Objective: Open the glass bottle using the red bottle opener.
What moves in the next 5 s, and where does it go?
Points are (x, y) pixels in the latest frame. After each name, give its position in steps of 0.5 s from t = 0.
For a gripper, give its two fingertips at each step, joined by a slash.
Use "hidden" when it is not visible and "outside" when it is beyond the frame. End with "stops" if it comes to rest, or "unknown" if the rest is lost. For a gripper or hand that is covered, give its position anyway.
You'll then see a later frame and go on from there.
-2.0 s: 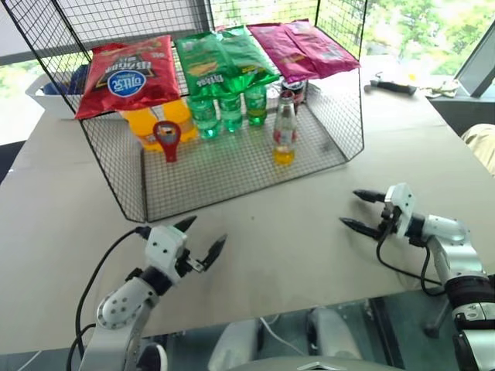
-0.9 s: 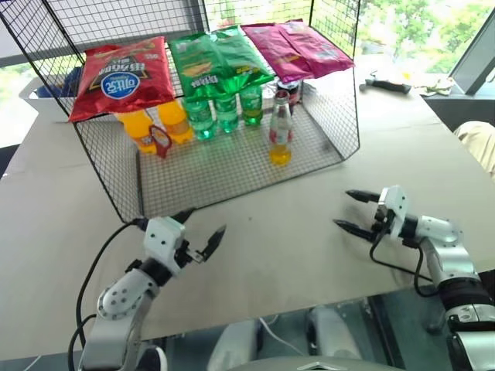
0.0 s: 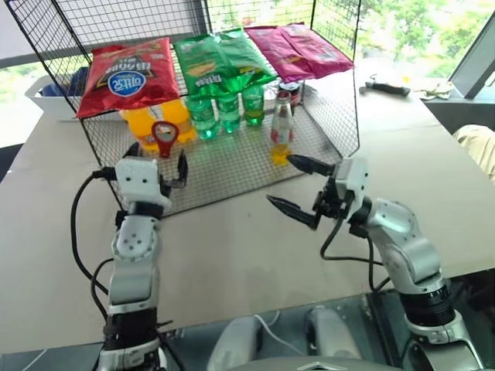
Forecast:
red bottle opener: (165, 138) (163, 135) (164, 137) (194, 149) (235, 163) (251, 168) (261, 172) (260, 174) (259, 175) (265, 179) (270, 184)
left gripper: (138, 141)/(183, 150) (145, 132)/(181, 134) (162, 133)/(175, 133) (198, 144)/(204, 144) (245, 156)/(249, 158) (263, 160)/(267, 162) (275, 164)/(279, 165) (275, 166)/(278, 167) (275, 168)/(278, 169) (272, 167)/(276, 168) (268, 166)/(273, 167)
right gripper: (266, 196)/(286, 157) (257, 187)/(279, 150) (256, 187)/(279, 150) (254, 188)/(277, 154) (257, 195)/(277, 166) (262, 202)/(277, 180) (263, 208)/(275, 191) (264, 206)/(272, 196) (265, 204)/(268, 201) (270, 208)/(273, 205) (276, 213)/(279, 210)

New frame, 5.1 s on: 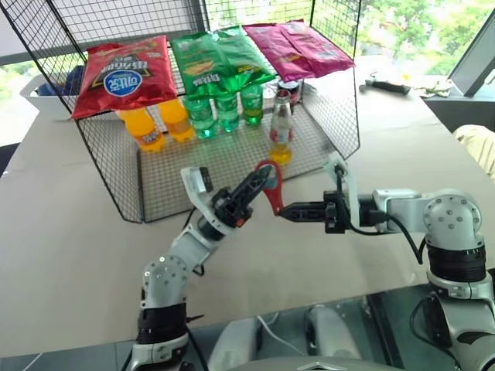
red bottle opener: (271, 185) (274, 184) (275, 184) (274, 184) (272, 185) (273, 185) (274, 185) (275, 185) (297, 176) (342, 158) (368, 143)
left gripper: (268, 165)/(272, 167) (264, 163)/(269, 165) (260, 160)/(265, 162) (267, 157)/(271, 160) (266, 157)/(269, 159) (267, 157)/(269, 160) (267, 157)/(270, 159) (265, 156)/(268, 159) (261, 156)/(265, 158) (252, 151)/(263, 157) (239, 139)/(266, 156)
right gripper: (278, 214)/(280, 211) (280, 213)/(283, 210) (281, 213)/(283, 210) (279, 214)/(281, 211) (275, 215)/(278, 211) (267, 220)/(275, 209) (259, 223)/(263, 216) (256, 220)/(259, 217) (276, 205)/(279, 203) (318, 178)/(322, 176) (344, 159)/(350, 157)

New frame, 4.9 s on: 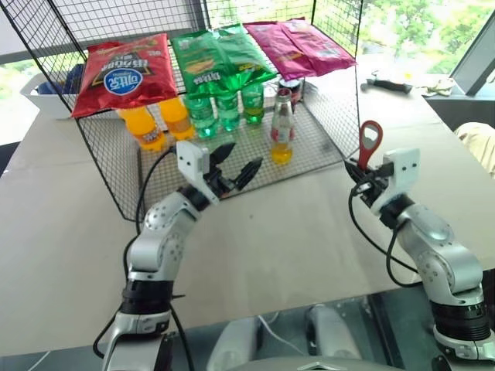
red bottle opener: (368, 145) (368, 136) (374, 122) (376, 123) (375, 127) (377, 121) (379, 114) (377, 116) (375, 118) (370, 121) (340, 130)
glass bottle with orange drink: (282, 128) (282, 128) (282, 128) (283, 129) (285, 130) (287, 137) (272, 155) (258, 171) (244, 188) stops
red metal bottle cap: (284, 91) (283, 91) (284, 91) (285, 92) (288, 93) (288, 103) (271, 122) (255, 139) (240, 156) (239, 156) (242, 159)
left gripper: (235, 142)/(262, 158) (256, 127)/(283, 144) (269, 123)/(295, 138) (276, 120)/(301, 133) (281, 115)/(304, 125) (283, 123)/(309, 134) (268, 138)/(298, 151) (255, 151)/(288, 168) (242, 165)/(277, 185) (243, 151)/(275, 176) (251, 152)/(267, 167)
right gripper: (344, 162)/(350, 159) (345, 151)/(352, 148) (352, 136)/(361, 133) (354, 137)/(362, 134) (354, 140)/(362, 137) (355, 136)/(364, 132) (357, 128)/(366, 125) (355, 130)/(364, 127) (354, 131)/(363, 128) (350, 135)/(359, 131) (328, 142)/(336, 138)

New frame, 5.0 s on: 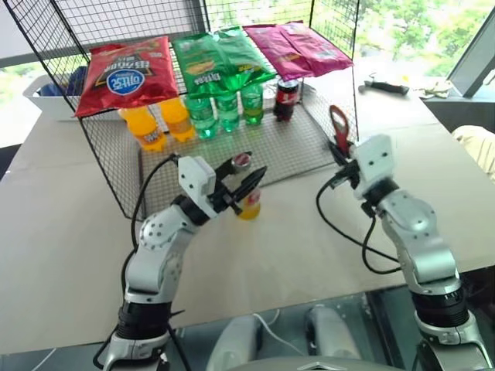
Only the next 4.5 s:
red bottle opener: (340, 130) (270, 148) (258, 161) (255, 161) (252, 160) (250, 155) (252, 140) (281, 138) (300, 146) (315, 167)
red metal bottle cap: (242, 159) (240, 161) (241, 162) (241, 161) (242, 160) (243, 159) (247, 156) (245, 213) (245, 228) (246, 229)
left gripper: (251, 152)/(267, 167) (249, 153)/(265, 168) (249, 154)/(266, 169) (248, 154)/(265, 168) (249, 154)/(265, 167) (252, 152)/(268, 165) (254, 152)/(269, 165) (251, 153)/(267, 167) (236, 173)/(269, 195) (231, 185)/(260, 208)
right gripper: (328, 142)/(336, 138) (268, 148)/(274, 144) (262, 152)/(265, 149) (258, 152)/(260, 149) (256, 147)/(259, 142) (255, 131)/(256, 126) (258, 115)/(260, 110) (279, 139)/(287, 134) (294, 155)/(307, 150) (299, 181)/(320, 167)

